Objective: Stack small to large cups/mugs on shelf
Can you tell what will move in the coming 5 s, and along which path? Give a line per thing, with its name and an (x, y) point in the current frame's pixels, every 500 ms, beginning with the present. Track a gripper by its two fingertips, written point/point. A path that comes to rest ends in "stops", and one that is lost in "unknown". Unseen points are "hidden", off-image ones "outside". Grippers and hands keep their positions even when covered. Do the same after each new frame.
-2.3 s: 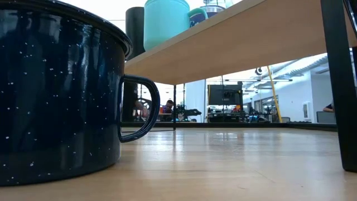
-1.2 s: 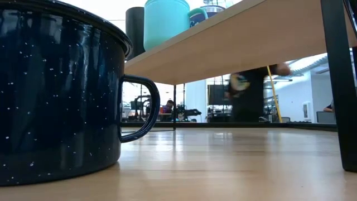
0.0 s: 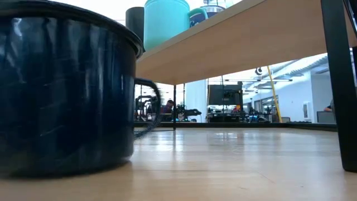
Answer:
navy speckled enamel mug: (69, 91) (51, 32) hidden hidden hidden hidden hidden hidden hidden hidden hidden

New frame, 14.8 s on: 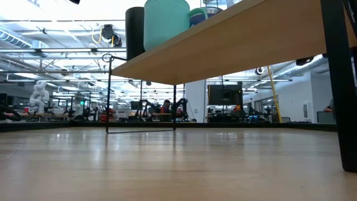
left gripper: (110, 0)/(78, 2) (110, 0)/(78, 2) (110, 0)/(79, 2) (106, 1)/(77, 7) (104, 2)/(76, 9) (104, 3)/(76, 10) (98, 10)/(76, 23) (84, 19)/(72, 38) (80, 29)/(72, 45) (81, 33)/(73, 47) (79, 39)/(75, 54)

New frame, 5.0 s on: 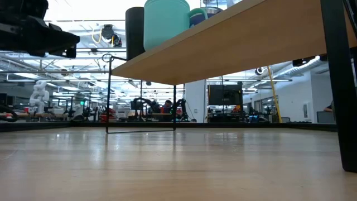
left gripper: (79, 39)/(75, 54) (84, 50)/(75, 63) (83, 51)/(70, 63) (80, 42)/(69, 58) (81, 45)/(70, 60) (83, 49)/(71, 63) (79, 40)/(71, 58) (80, 42)/(71, 59) stops

